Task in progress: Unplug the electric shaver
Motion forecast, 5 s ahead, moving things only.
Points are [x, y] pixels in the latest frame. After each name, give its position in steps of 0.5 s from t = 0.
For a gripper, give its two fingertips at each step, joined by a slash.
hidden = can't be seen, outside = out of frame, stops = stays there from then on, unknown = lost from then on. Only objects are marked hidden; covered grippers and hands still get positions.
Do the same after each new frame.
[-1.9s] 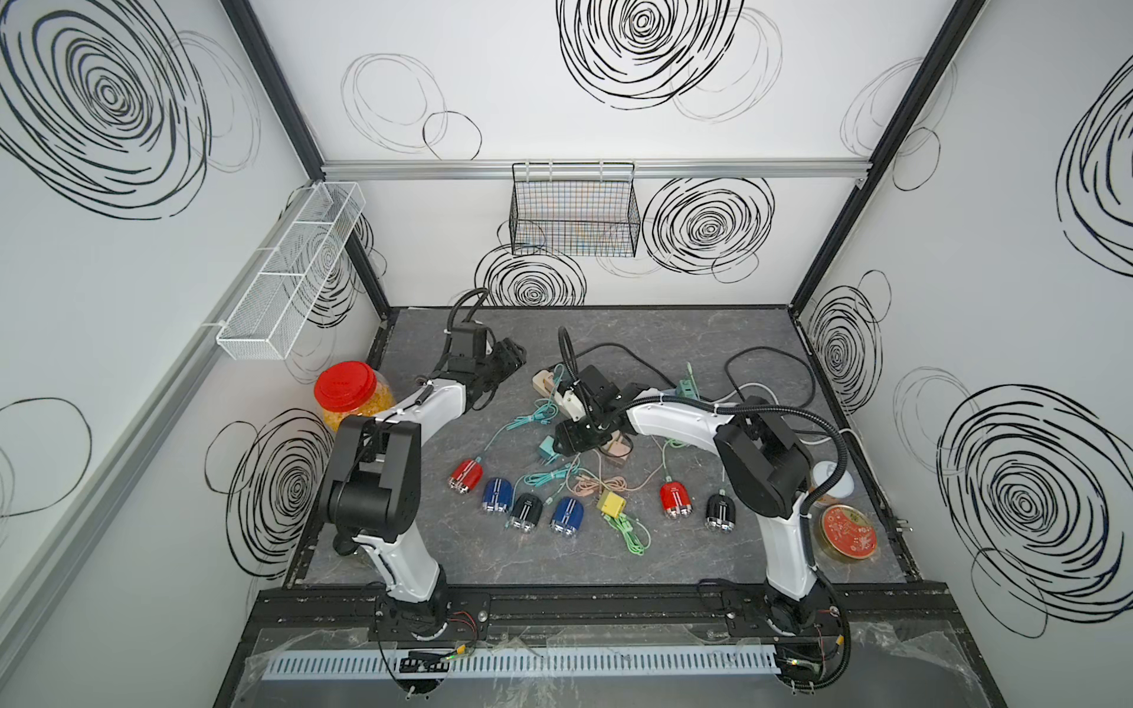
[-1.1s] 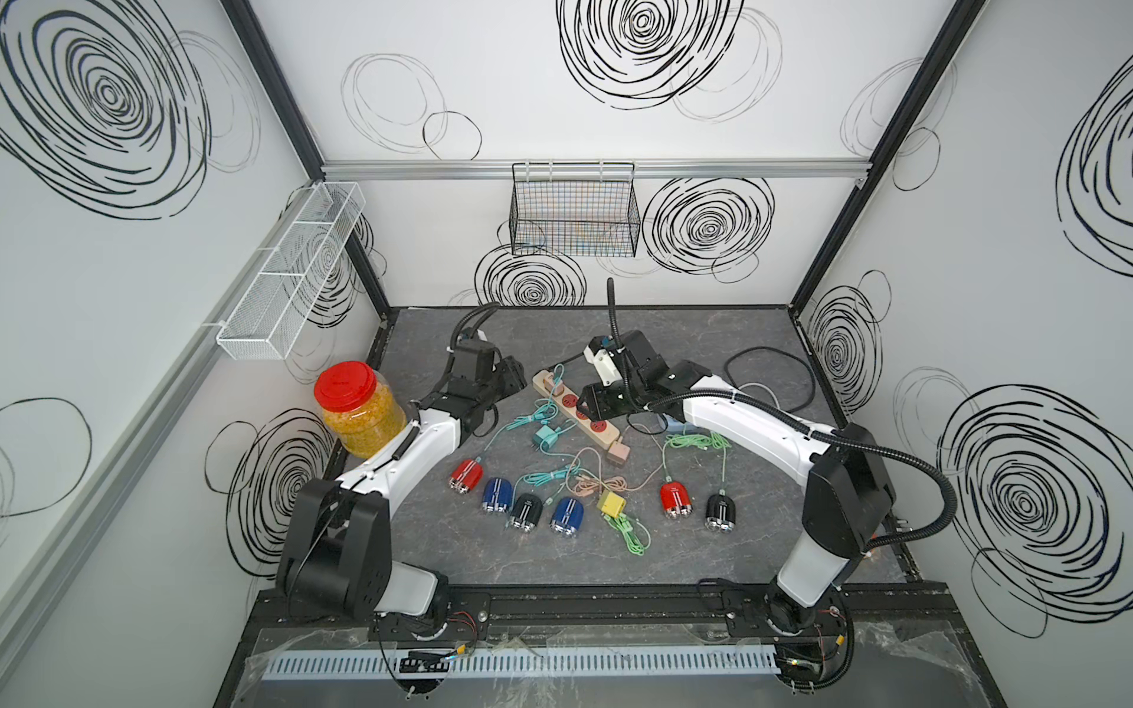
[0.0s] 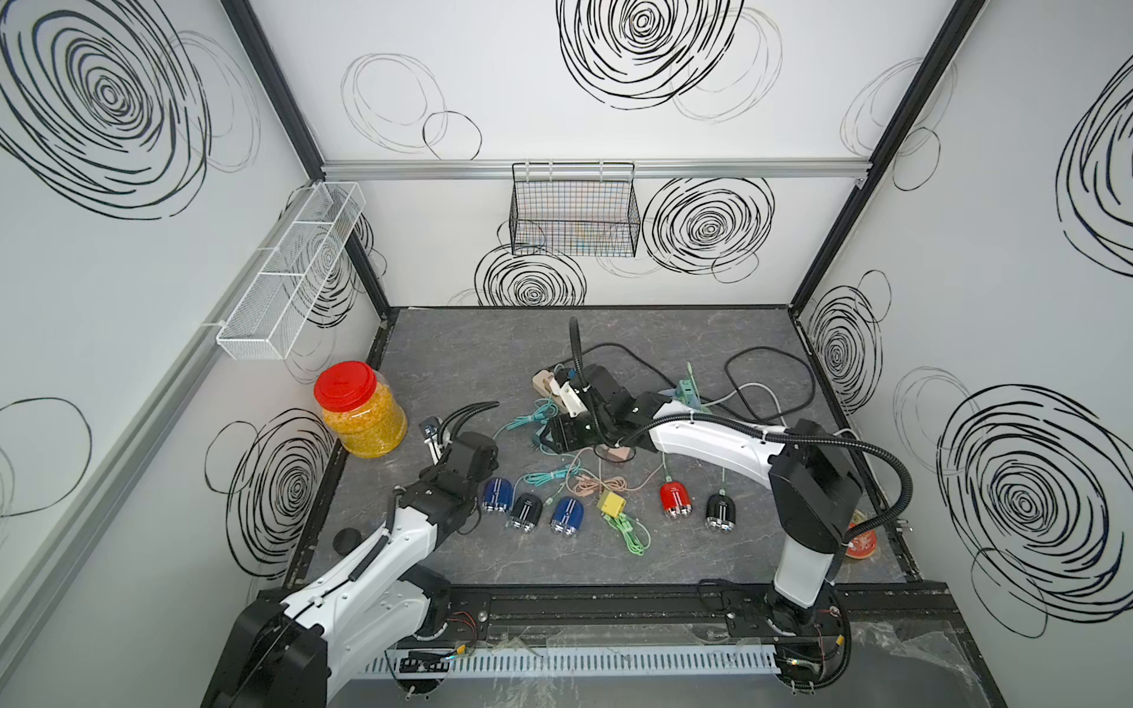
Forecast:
right gripper: [540, 435]/[547, 450] [538, 435]/[545, 450] [529, 432]/[536, 446] [512, 432]/[519, 446] [495, 432]/[502, 445] [485, 435]/[492, 446] [481, 439]/[488, 449] [480, 441]/[487, 450] [480, 438]/[487, 448] [480, 432]/[487, 442] [488, 431]/[494, 442]

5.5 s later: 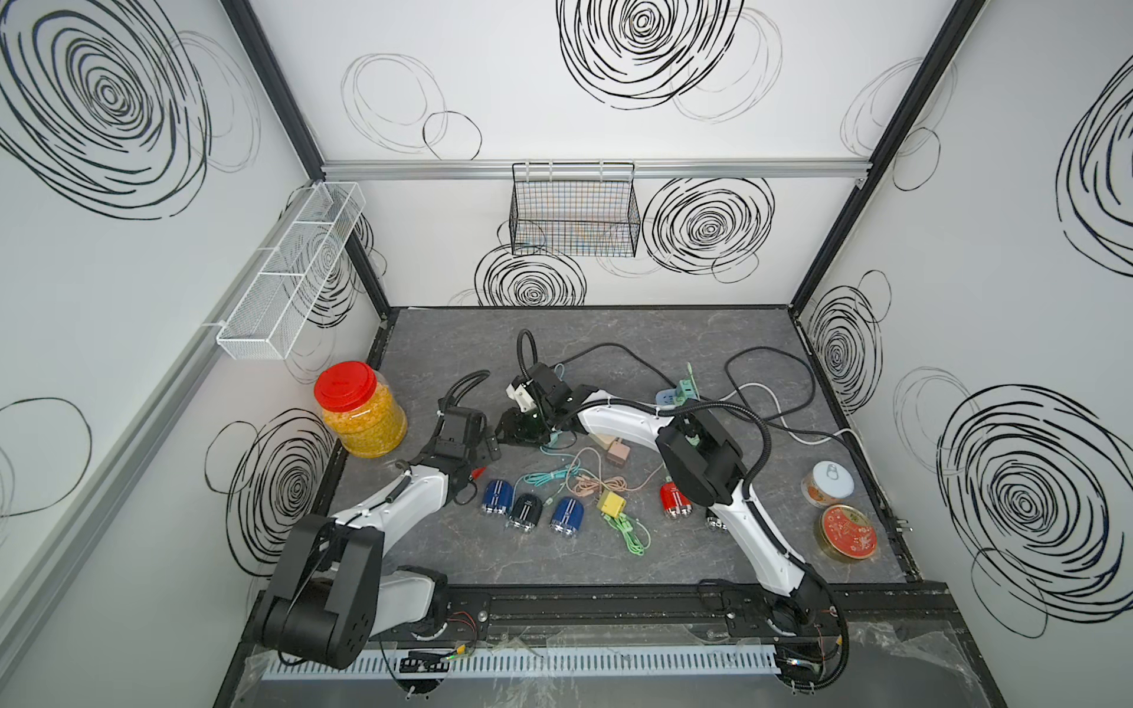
left gripper: [494, 458]/[480, 446] [512, 462]/[503, 446] [512, 471]/[503, 455] [506, 471]/[496, 455] [506, 466]/[496, 450] [503, 460]/[492, 444] [501, 460]/[490, 444] [499, 458]/[489, 442] [503, 458]/[493, 441] [507, 462]/[500, 445] [496, 464]/[486, 449]
right gripper: [496, 430]/[501, 442] [492, 418]/[499, 430] [487, 414]/[494, 425] [487, 414]/[494, 425] [490, 418]/[498, 430] [487, 418]/[494, 428] [483, 416]/[490, 427] [482, 411]/[489, 421] [482, 407]/[489, 417] [484, 399]/[491, 408] [488, 407]/[495, 417]

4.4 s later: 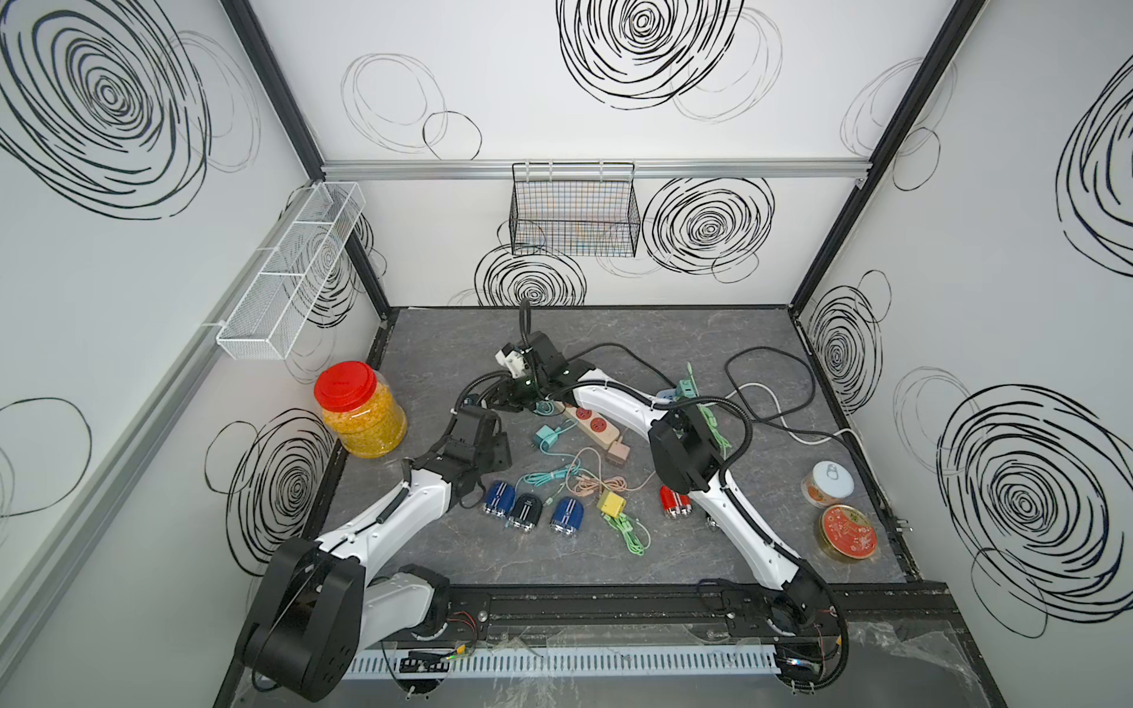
left gripper: [510, 462]/[503, 444] [498, 464]/[489, 448] [489, 466]/[475, 453] [487, 469]/[471, 457] [487, 469]/[471, 457] [490, 465]/[477, 451] [505, 432]/[495, 417] [525, 384]/[518, 368] [536, 375]/[529, 360] [541, 376]/[535, 362] [544, 379]/[538, 365]
right gripper: [483, 398]/[490, 407] [487, 402]/[494, 411] [494, 430]/[501, 441] [494, 437]/[501, 448] [496, 426]/[504, 438] [511, 405]/[518, 418] [533, 386]/[540, 400] [549, 377]/[558, 393] stops

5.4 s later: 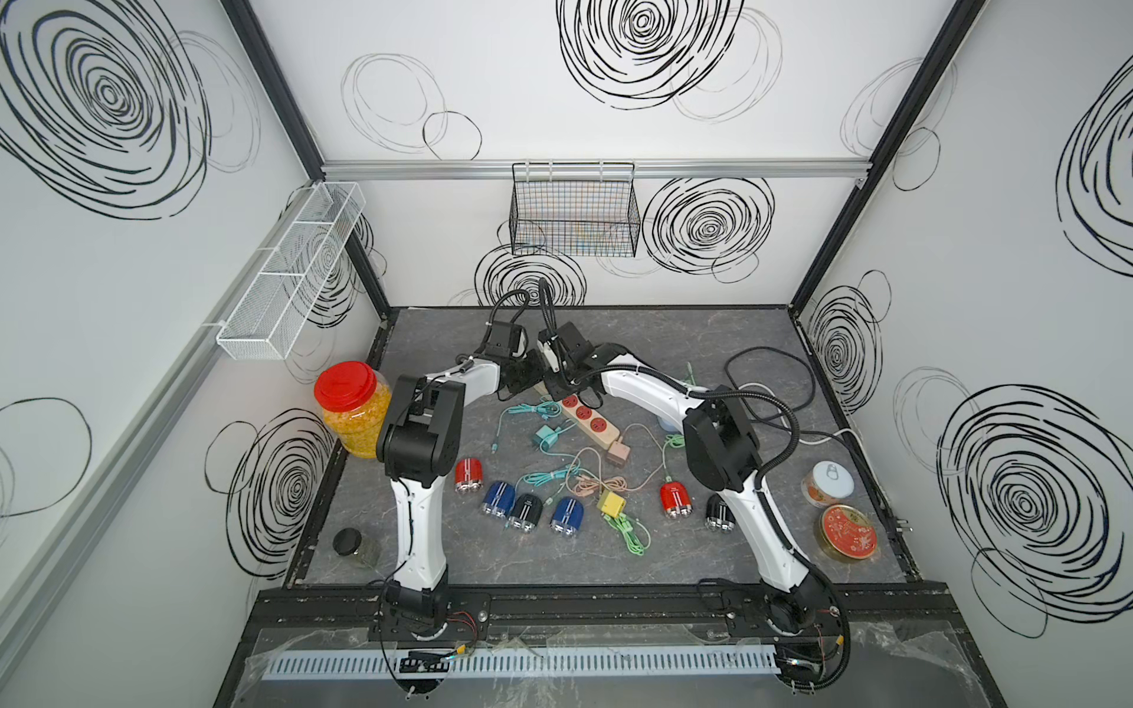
teal charging cable: [528, 414] [528, 412] [524, 405] [521, 404] [488, 412] [474, 423] [467, 432] [467, 432] [467, 432] hidden hidden
pink charger plug: hidden hidden hidden hidden [485, 373] [489, 391] [492, 409] [492, 409] [492, 409] hidden hidden
left gripper: [544, 381]/[538, 366] [544, 381]/[538, 365] [544, 377]/[536, 363] [528, 365]/[519, 350] [492, 353]/[482, 337] [488, 358]/[477, 342] [490, 362]/[479, 344] [500, 360]/[488, 343] [516, 363]/[505, 345] [568, 384]/[564, 364] [630, 441]/[629, 422]
right gripper: [545, 382]/[556, 395] [547, 381]/[558, 395] [549, 373]/[559, 388] [536, 373]/[547, 389] [491, 376]/[503, 391] [483, 391]/[494, 404] [485, 406]/[493, 418] [490, 405]/[498, 418] [514, 399]/[522, 413] [588, 401]/[594, 417] [663, 421]/[667, 439]

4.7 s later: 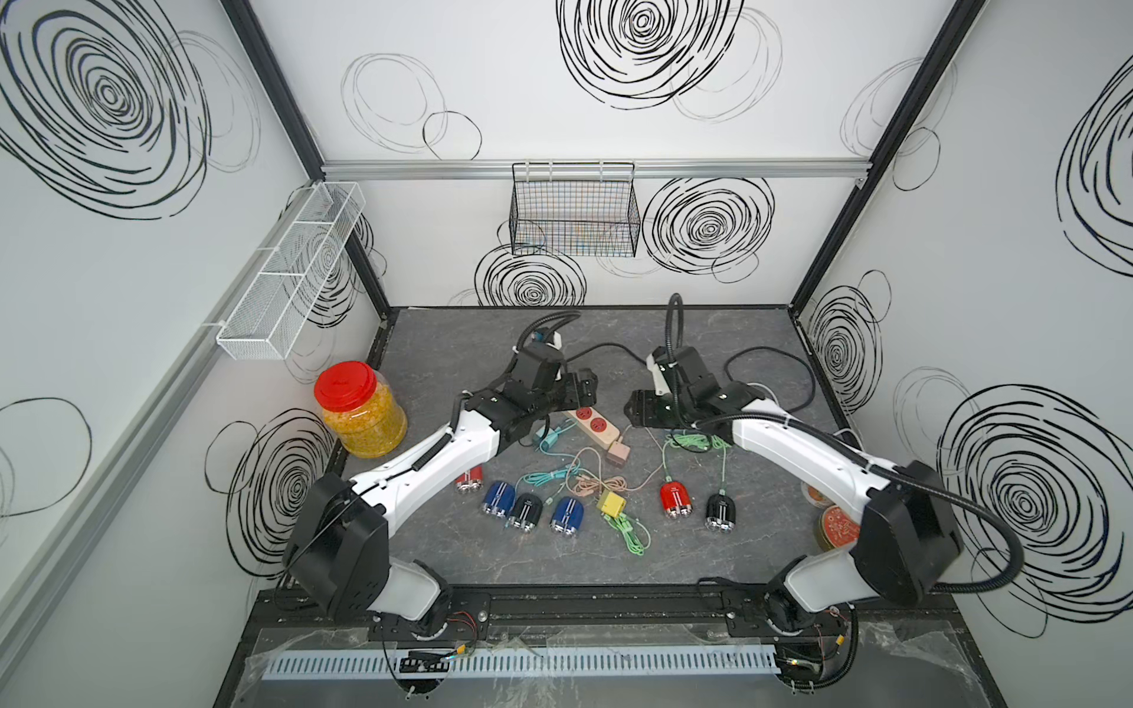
left gripper: [597, 396]/[595, 377] [653, 470]/[652, 452] [709, 492]/[702, 474] [725, 505]/[719, 487] [728, 512]/[722, 494] [728, 506]/[720, 489] [689, 489]/[678, 474] [691, 500]/[689, 482] [708, 499]/[703, 480] [723, 496]/[715, 478] [727, 497]/[720, 480]
right gripper: [627, 404]/[632, 421] [687, 433]/[691, 451] [728, 442]/[727, 459] [730, 444]/[729, 462] [726, 444]/[724, 462] [722, 446]/[720, 464] [706, 448]/[706, 466] [704, 452]/[704, 470] [715, 457]/[715, 474] stops

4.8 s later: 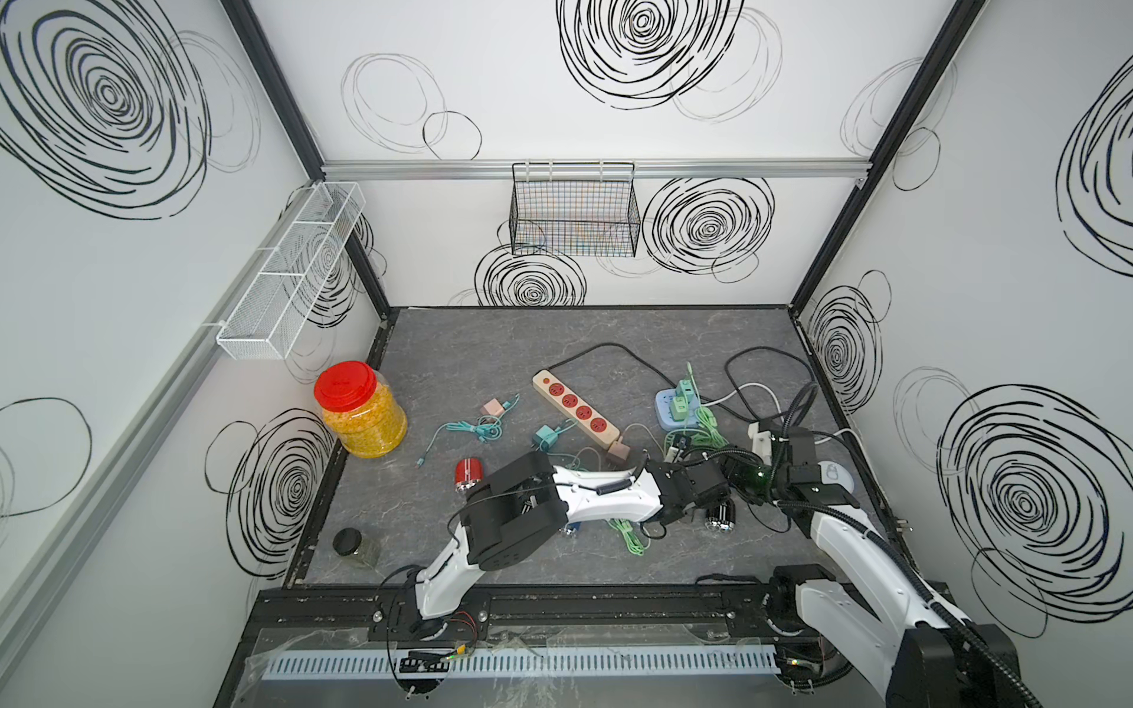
red electric shaver: hidden hidden hidden hidden [666, 483] [667, 481] [668, 481] [671, 485] [676, 492] [672, 506] hidden
left gripper: [728, 497]/[720, 480] [726, 497]/[719, 480] [696, 503]/[694, 485] [665, 509]/[671, 490] [669, 507]/[679, 490] [672, 505]/[682, 489] [673, 507]/[683, 490] [674, 511]/[684, 494] [677, 517]/[687, 501] [670, 533]/[682, 515] [680, 523]/[690, 506]
right gripper: [722, 460]/[720, 476] [721, 460]/[719, 476] [708, 457]/[707, 472] [686, 454]/[687, 469] [673, 452]/[677, 468] [670, 447]/[674, 463] [673, 447]/[675, 463] [677, 448]/[679, 464] [686, 448]/[687, 464] [699, 441]/[699, 457] [692, 459]/[695, 474]

